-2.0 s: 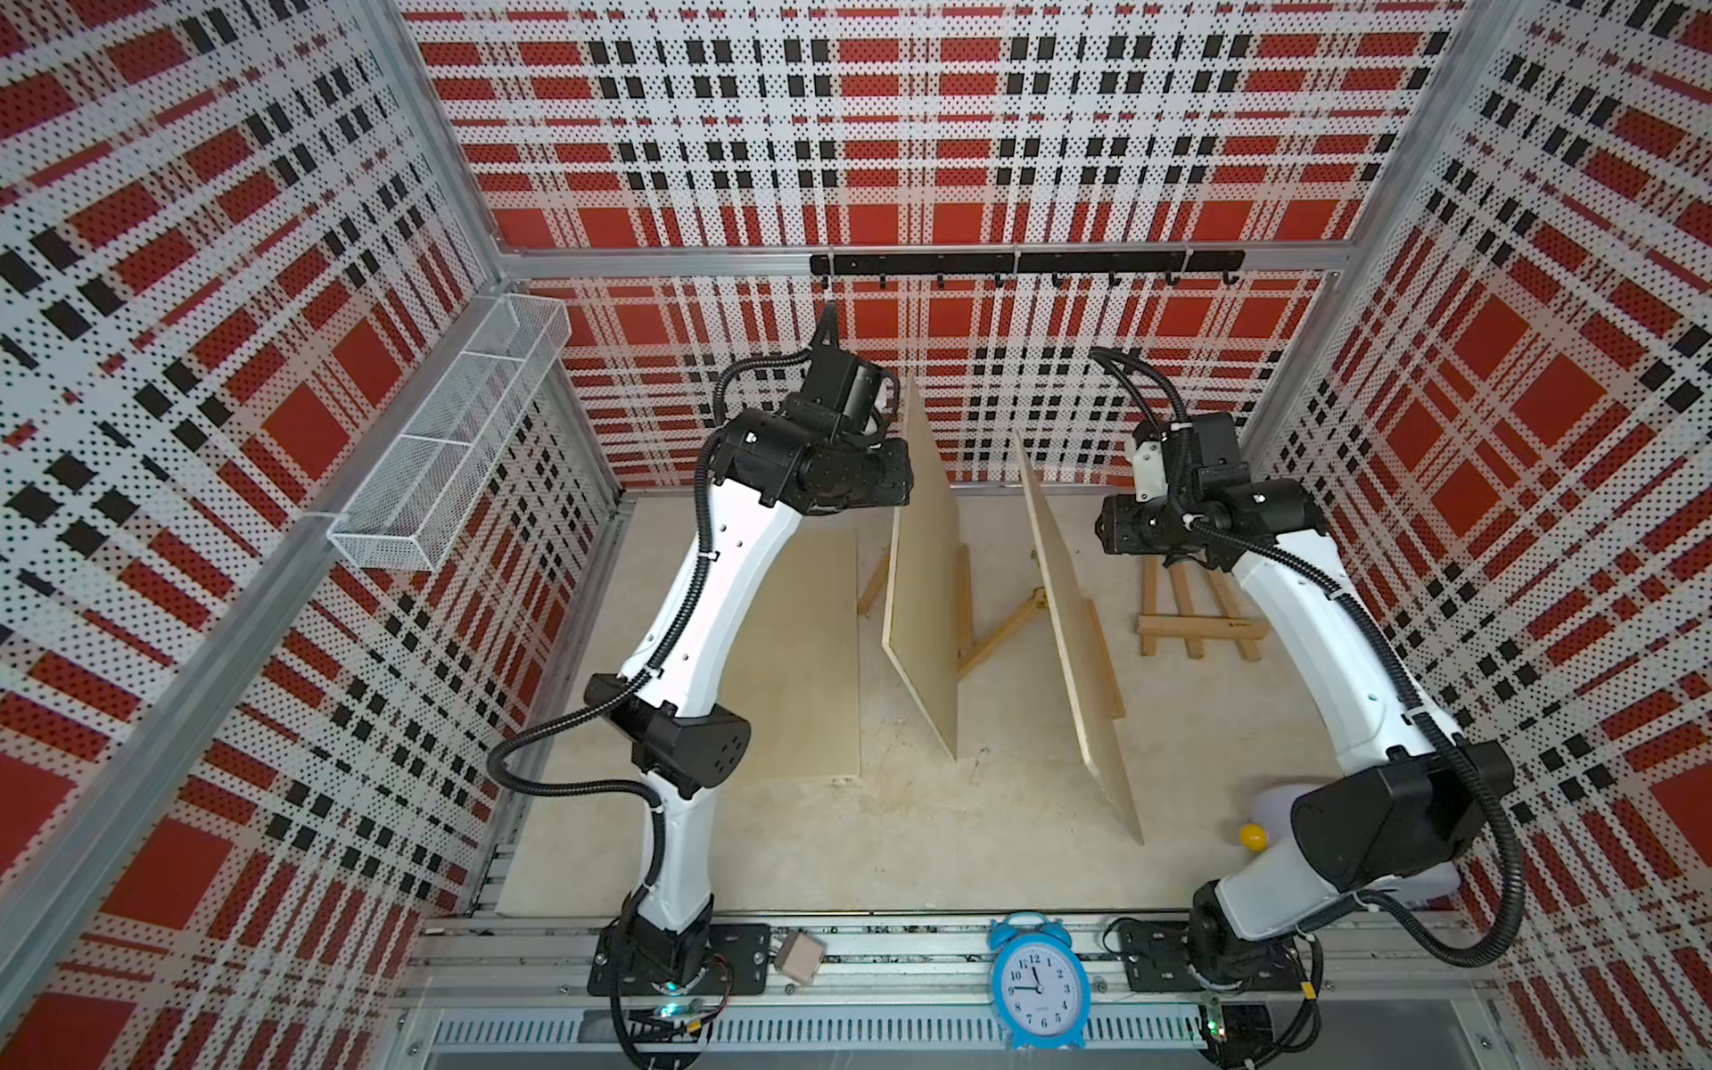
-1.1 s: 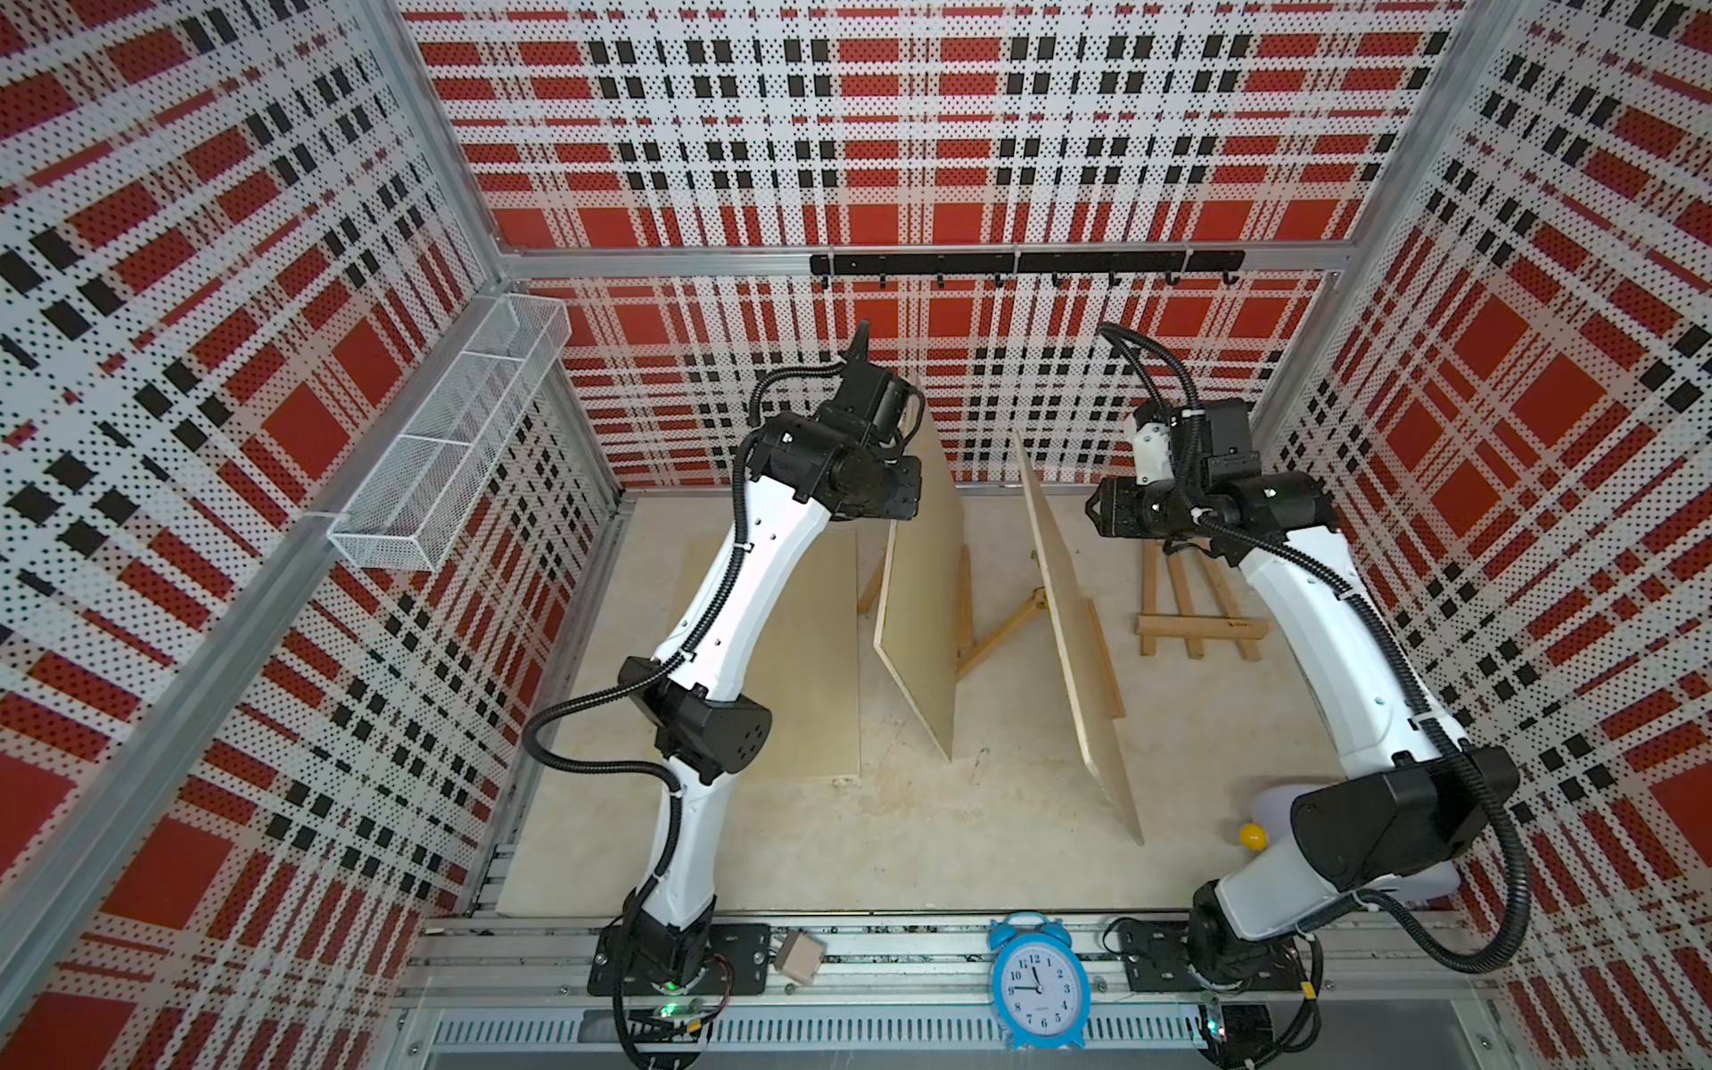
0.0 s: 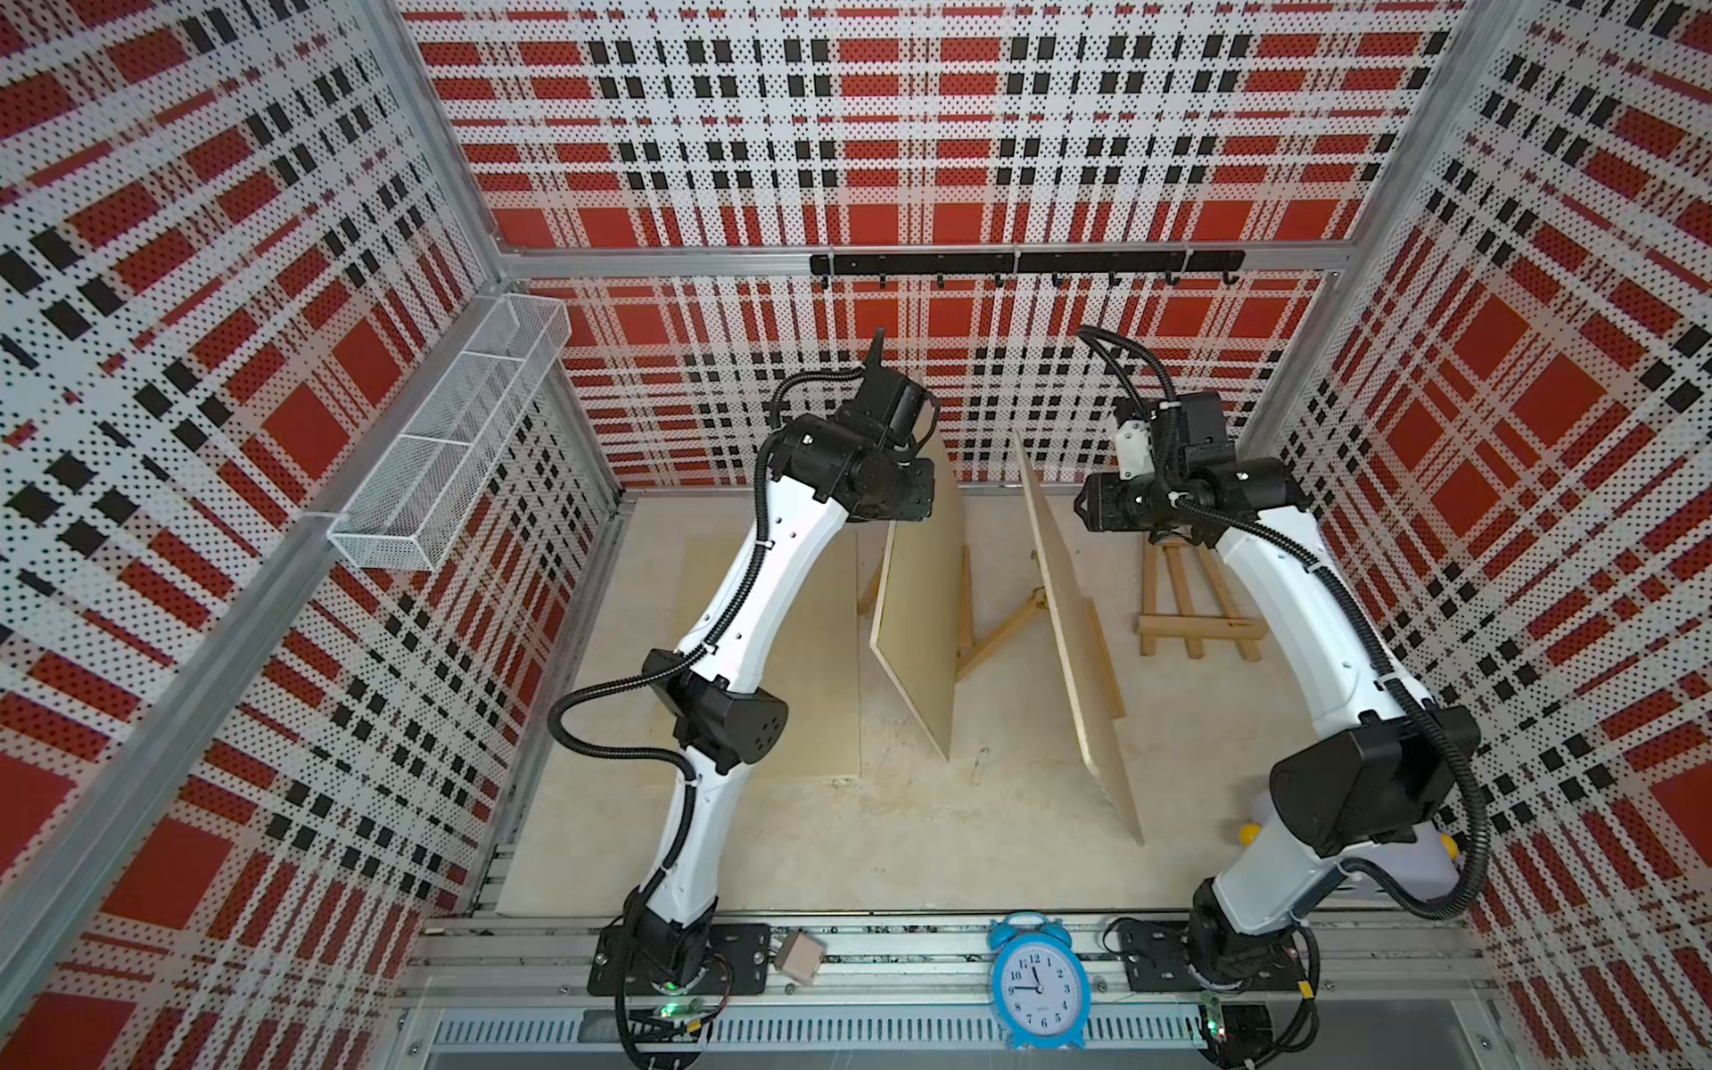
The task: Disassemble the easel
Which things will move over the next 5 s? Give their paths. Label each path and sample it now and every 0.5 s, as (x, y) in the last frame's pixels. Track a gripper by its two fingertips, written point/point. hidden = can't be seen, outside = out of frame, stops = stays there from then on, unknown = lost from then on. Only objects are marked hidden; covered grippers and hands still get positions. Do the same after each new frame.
light plywood board: (917, 572) (920, 572) (925, 572) (915, 570) (889, 531) (843, 548) (793, 581) (785, 599) (786, 607) (774, 607) (771, 607)
robot's left gripper: (901, 500)/(921, 501) (908, 501)/(916, 501) (912, 501)/(919, 500) (908, 502)/(914, 502) (866, 463)/(873, 462) (742, 455)/(749, 452) (682, 504)/(688, 499) (737, 530)/(743, 527) (746, 543)/(751, 540) (731, 544)/(736, 542) (724, 548)/(731, 546)

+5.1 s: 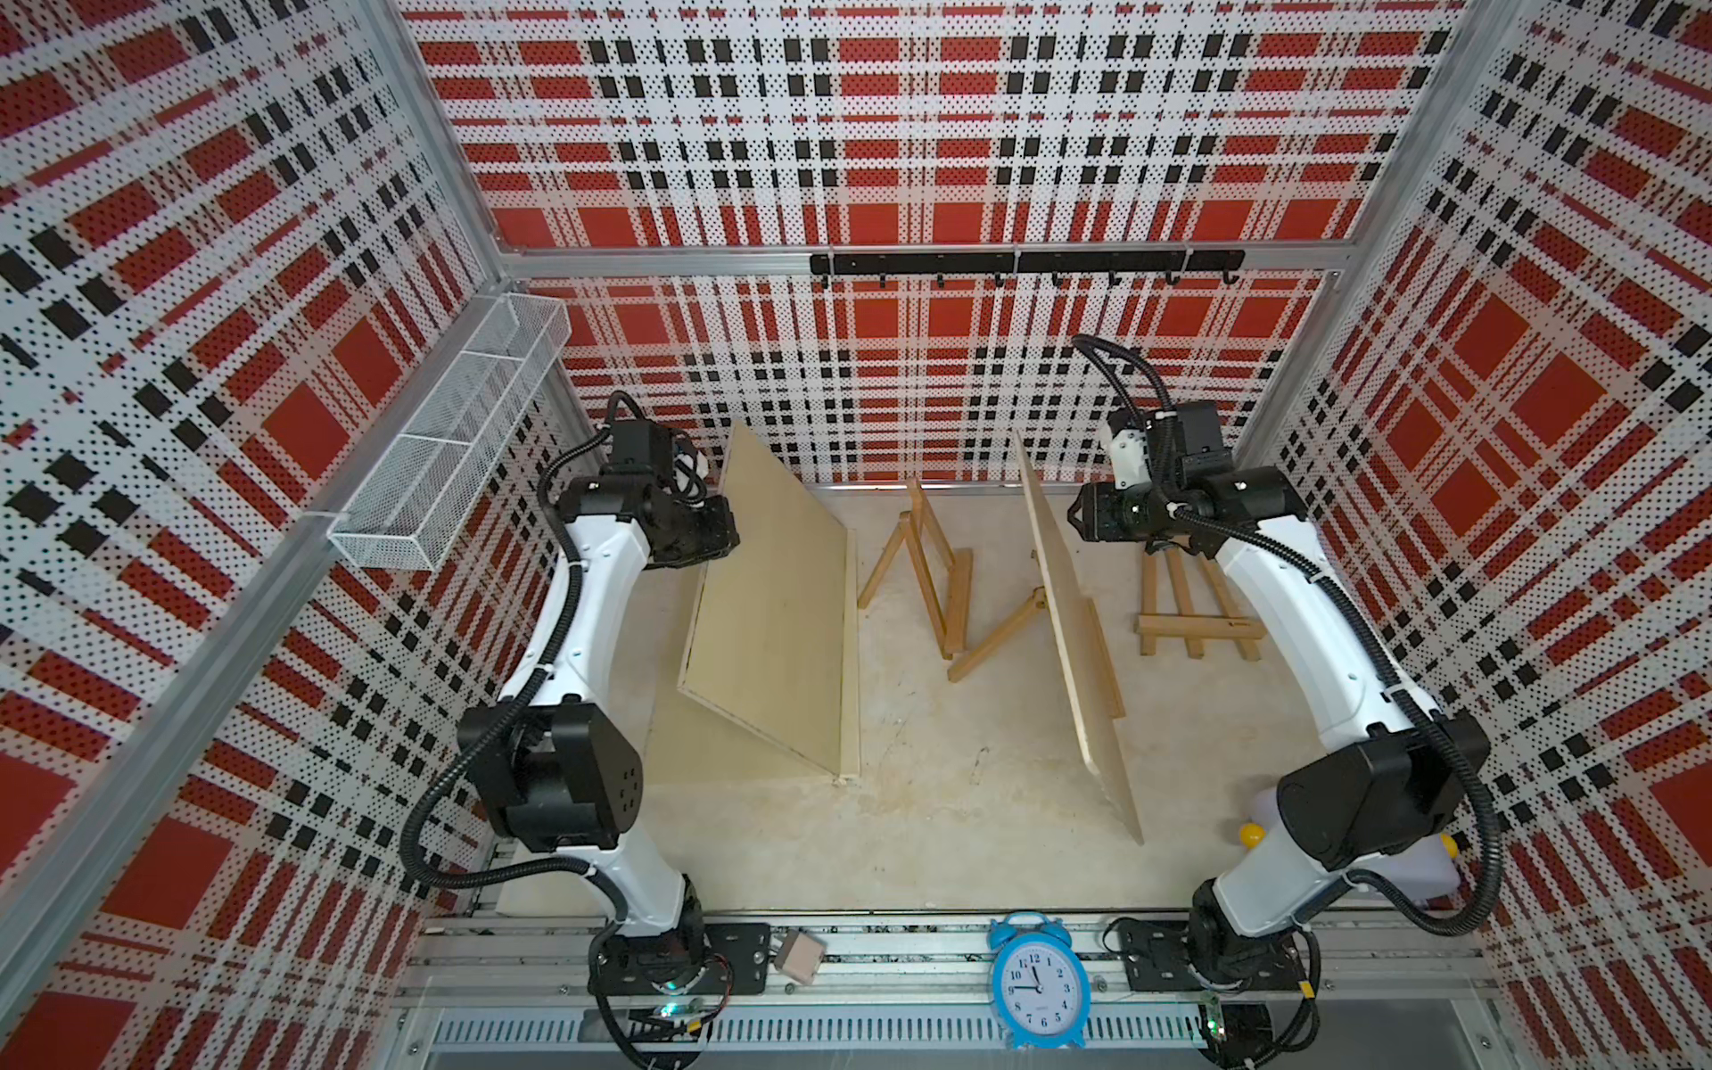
light plywood board: (770, 607) (760, 607) (765, 650) stops
robot's left gripper: (723, 549)/(730, 547) (708, 550)/(724, 547) (640, 597)/(671, 597) (632, 611)/(651, 610) (741, 556)/(760, 550) (887, 511)/(904, 507) (868, 676)/(883, 673) (905, 721)/(920, 719) (902, 739)/(915, 739) (882, 763)/(893, 764) (867, 771)/(878, 771)

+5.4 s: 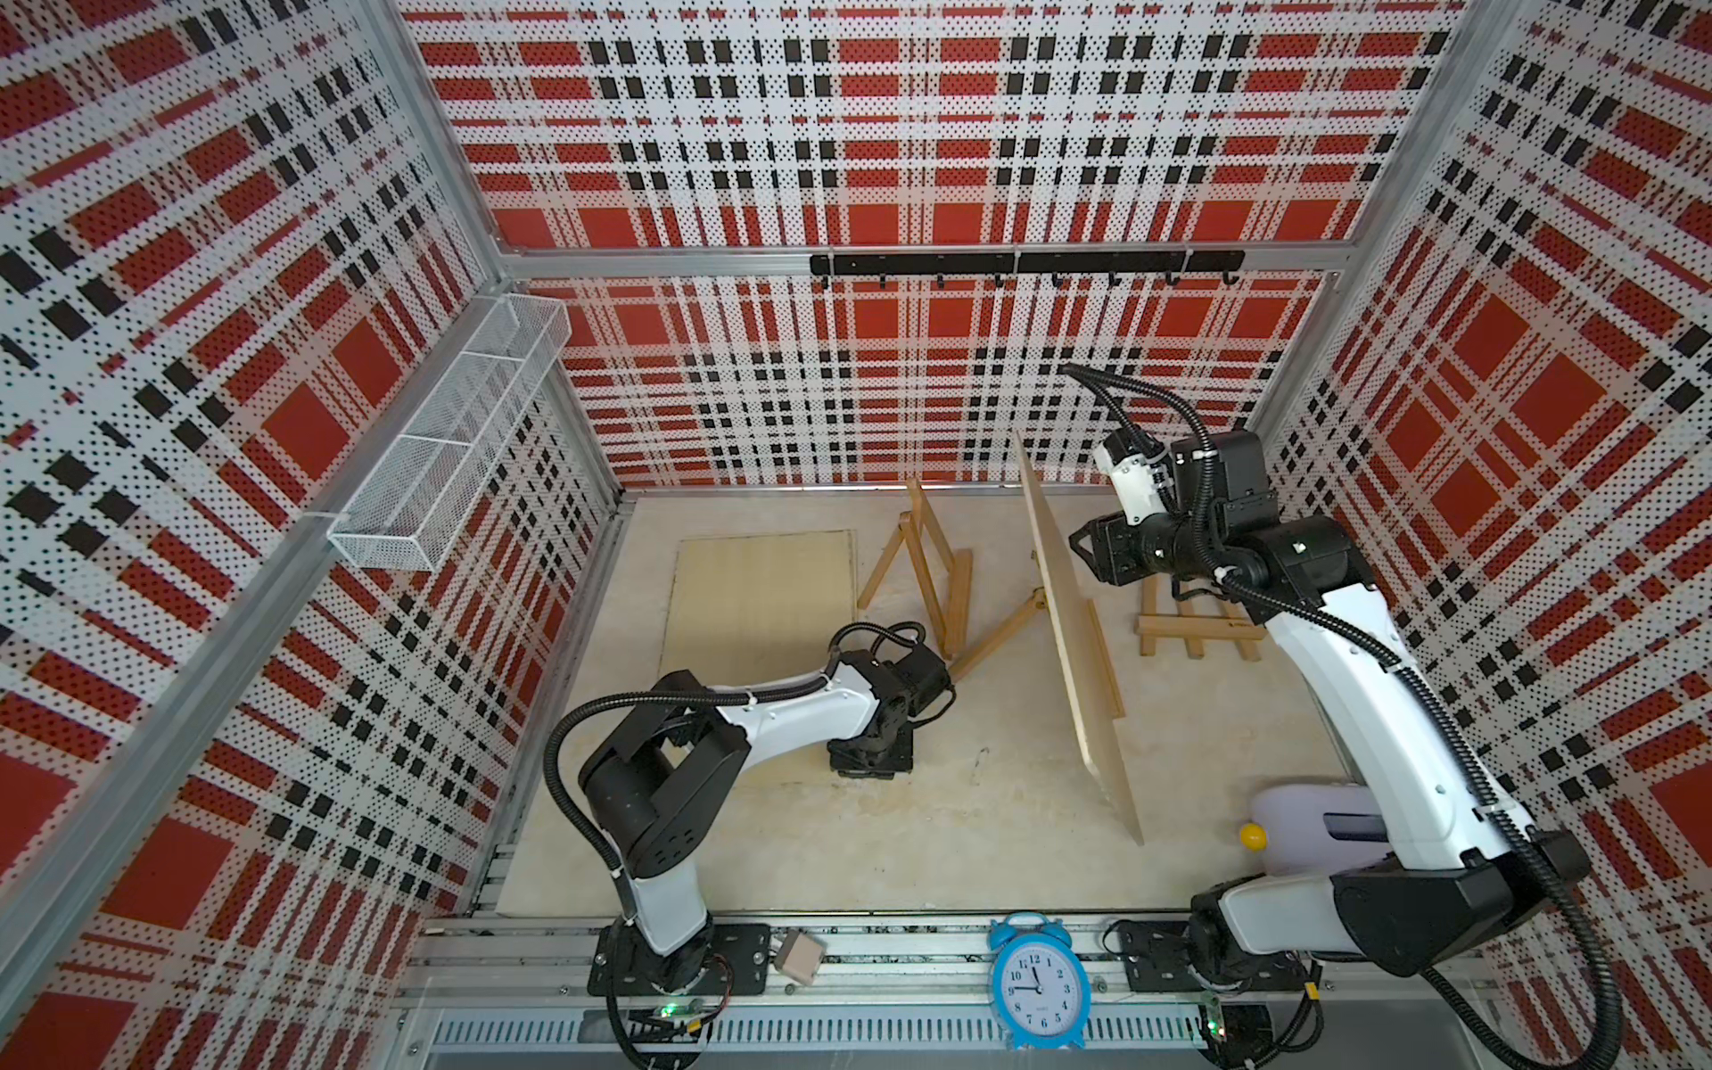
robot's left gripper: (865, 767)/(874, 767) (836, 697)/(837, 696) (690, 792)/(692, 791) (711, 833)/(714, 831) (712, 826)/(715, 823) (704, 817)/(706, 815) (699, 817)/(702, 815) (699, 809)/(701, 806) stops

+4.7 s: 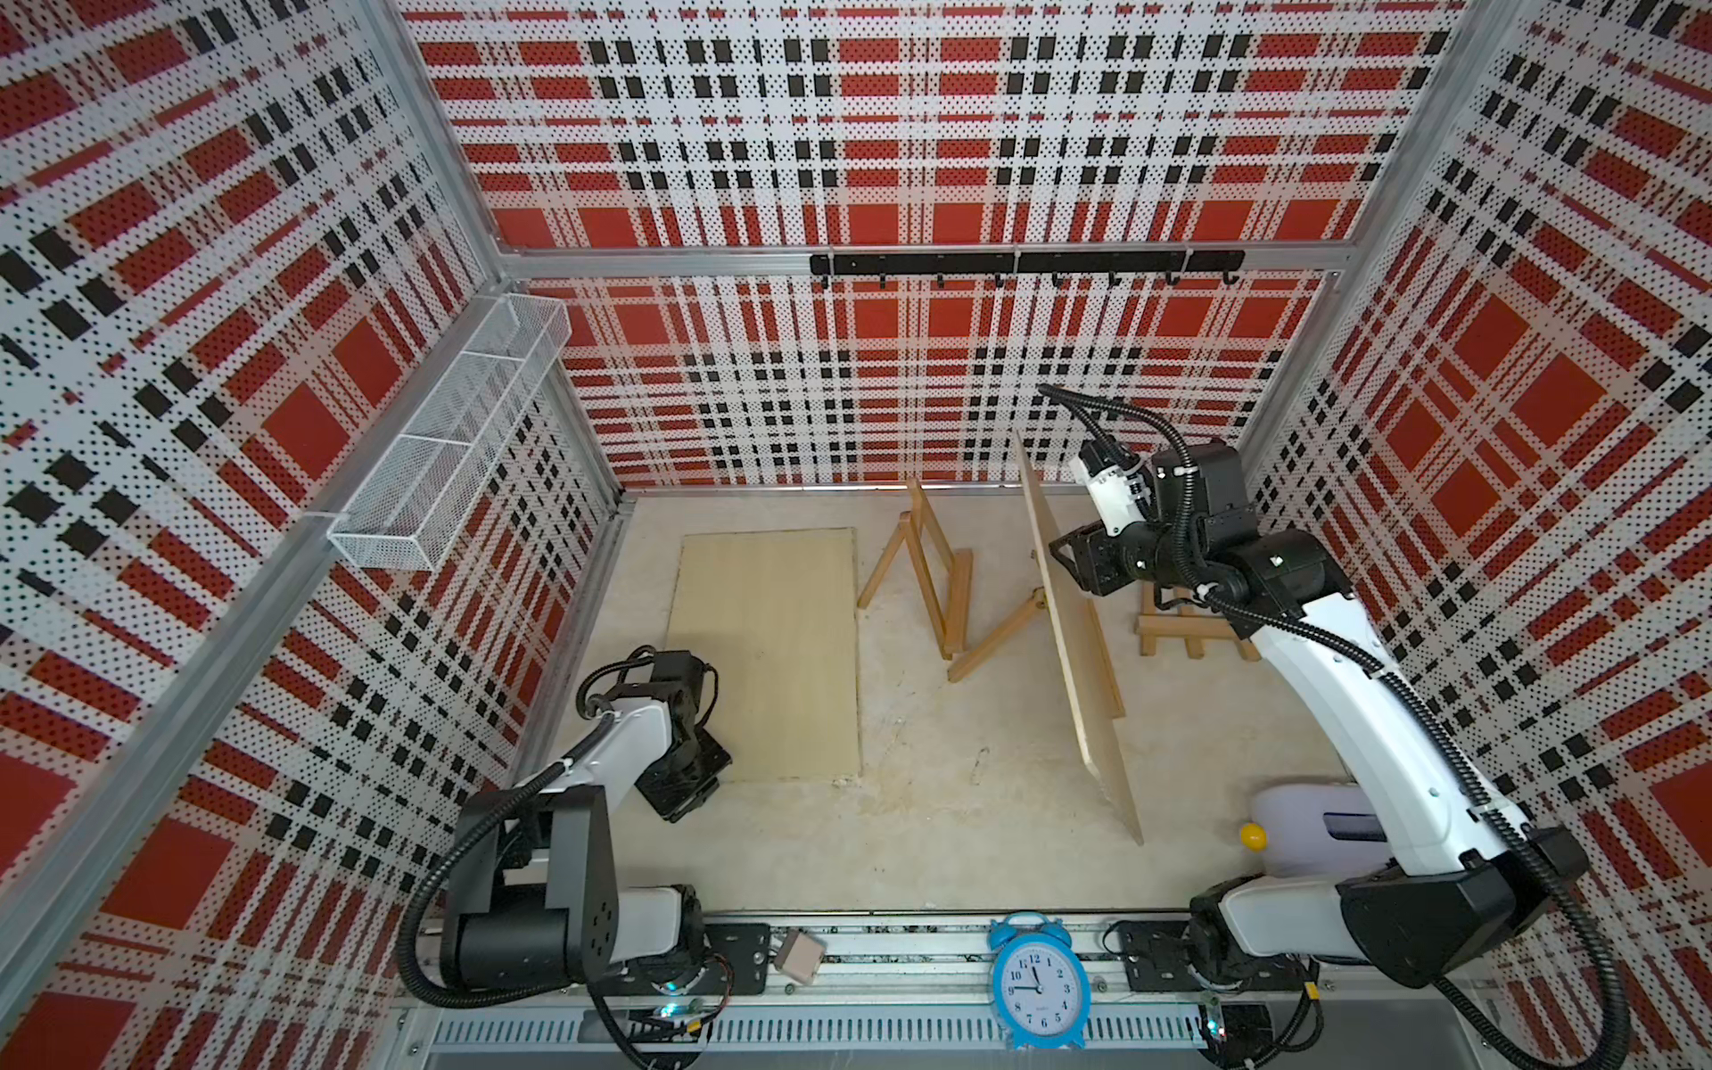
small wooden easel: (926, 570) (926, 570) (926, 570) (926, 570) (926, 570) (926, 570) (926, 570) (924, 562) (892, 548) (874, 526) (867, 511)
robot's left gripper: (698, 802)/(700, 800) (686, 800)/(698, 789) (703, 648)/(721, 636) (873, 539)/(895, 533) (892, 512)/(917, 505) (899, 514)/(922, 508) (902, 524)/(922, 520) (912, 524)/(920, 523) (873, 512)/(881, 511) (829, 461)/(837, 460) (802, 467)/(810, 466)
robot's right gripper: (1050, 549)/(1080, 535) (1048, 550)/(1081, 535) (1057, 527)/(1094, 511) (1076, 489)/(1112, 484) (1074, 485)/(1111, 481) (1071, 485)/(1107, 483) (1072, 483)/(1109, 482) (1073, 482)/(1109, 481) (1071, 480)/(1107, 478) (1043, 450)/(1073, 439) (930, 481)/(953, 450)

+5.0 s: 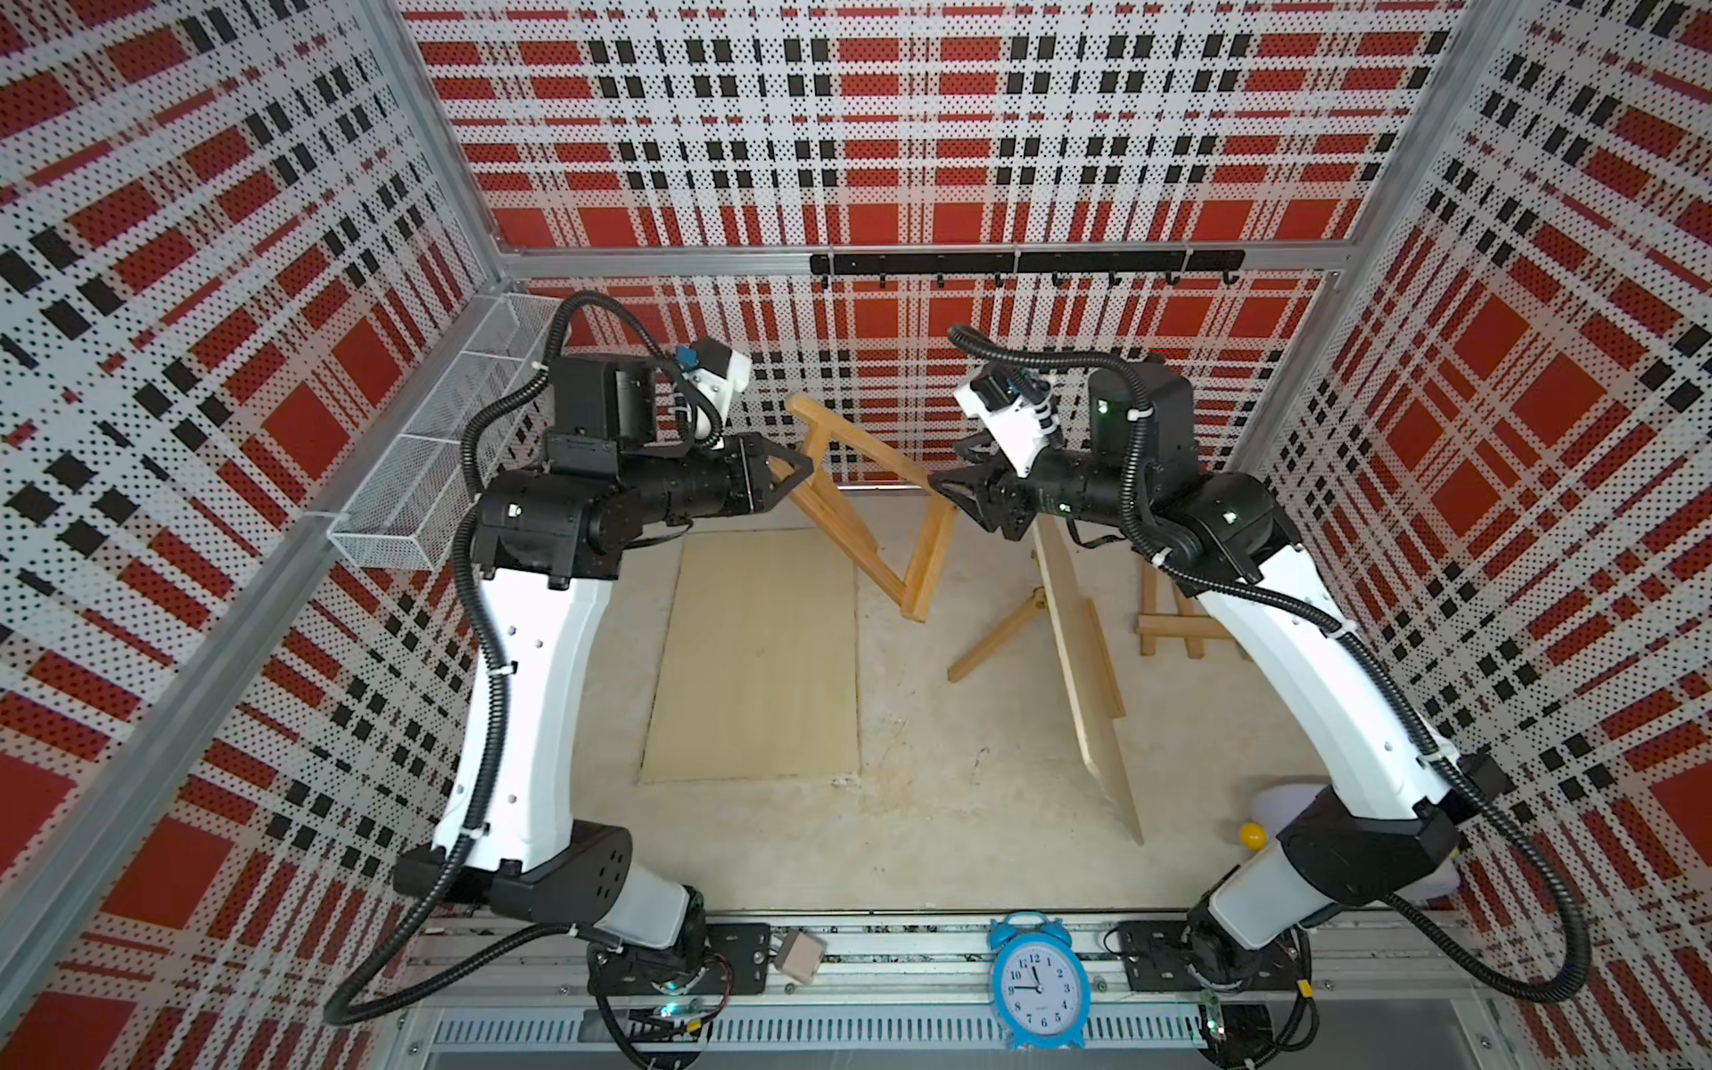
small wooden easel: (867, 511) (878, 538) (884, 545) (881, 548) (877, 524) (871, 508) (865, 495) (855, 477) (855, 461) (858, 483) (859, 491)
robot's left gripper: (802, 467)/(810, 466) (809, 499)/(816, 498) (816, 500)/(823, 499) (813, 493)/(824, 491) (730, 474)/(742, 470) (812, 505)/(823, 499) (844, 488)/(854, 482) (827, 499)/(839, 490) (707, 490)/(722, 475) (775, 484)/(788, 475) (789, 492)/(804, 483)
robot's right gripper: (930, 481)/(953, 450) (893, 498)/(915, 465) (885, 501)/(901, 473) (887, 506)/(893, 495) (892, 480)/(901, 472) (877, 467)/(885, 459) (881, 452)/(891, 447) (881, 436)/(892, 431) (884, 419)/(895, 413) (875, 448)/(887, 442) (874, 451)/(886, 445)

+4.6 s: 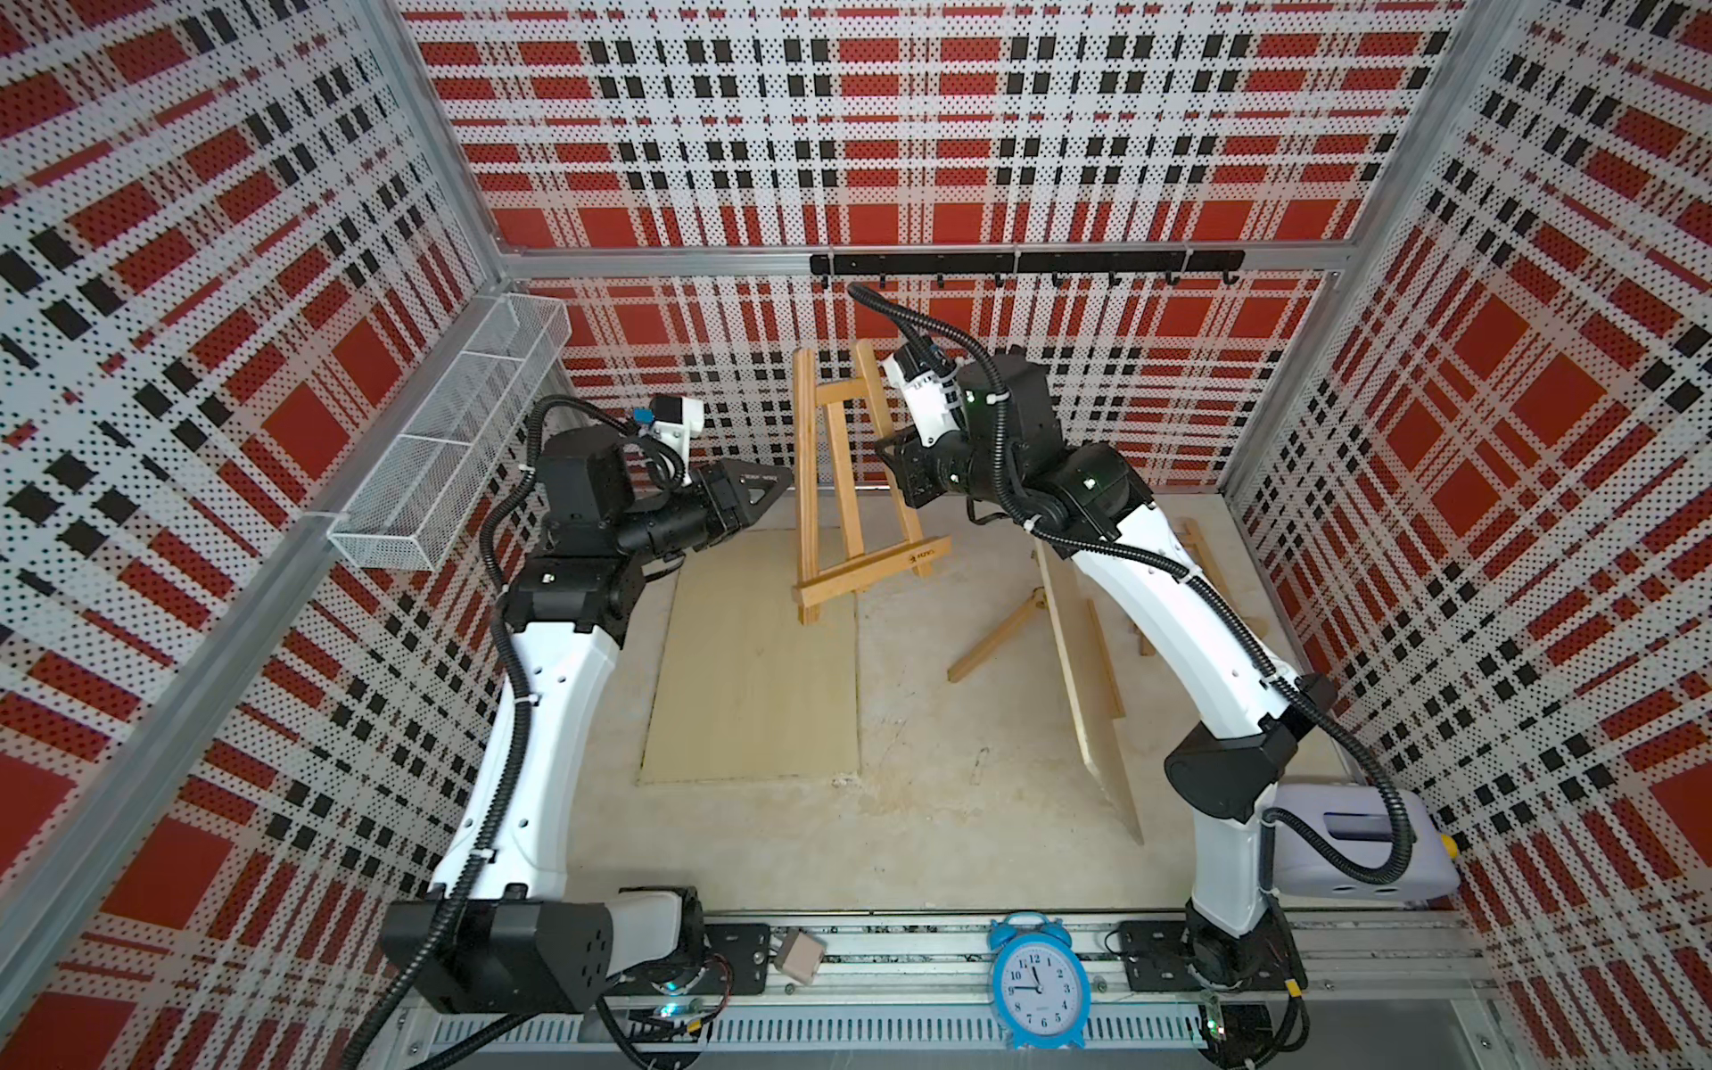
small wooden easel: (859, 490) (859, 491) (858, 493) (857, 494) (856, 495) (862, 488) (864, 476) (892, 493) (919, 517) (941, 539) (938, 546)
robot's left gripper: (778, 485)/(791, 475) (781, 492)/(797, 482) (780, 494)/(793, 487) (802, 508)/(816, 502) (811, 514)/(818, 511) (815, 504)/(820, 502) (827, 484)/(832, 481) (864, 490)/(868, 486) (881, 521)/(884, 516) (913, 534)/(916, 530) (907, 544)/(910, 539)
robot's right gripper: (875, 448)/(886, 442) (874, 451)/(885, 446) (874, 449)/(885, 444) (876, 454)/(887, 449) (874, 456)/(884, 452) (879, 453)/(892, 449) (931, 394)/(967, 382) (994, 393)/(1035, 382) (1005, 400)/(1048, 391) stops

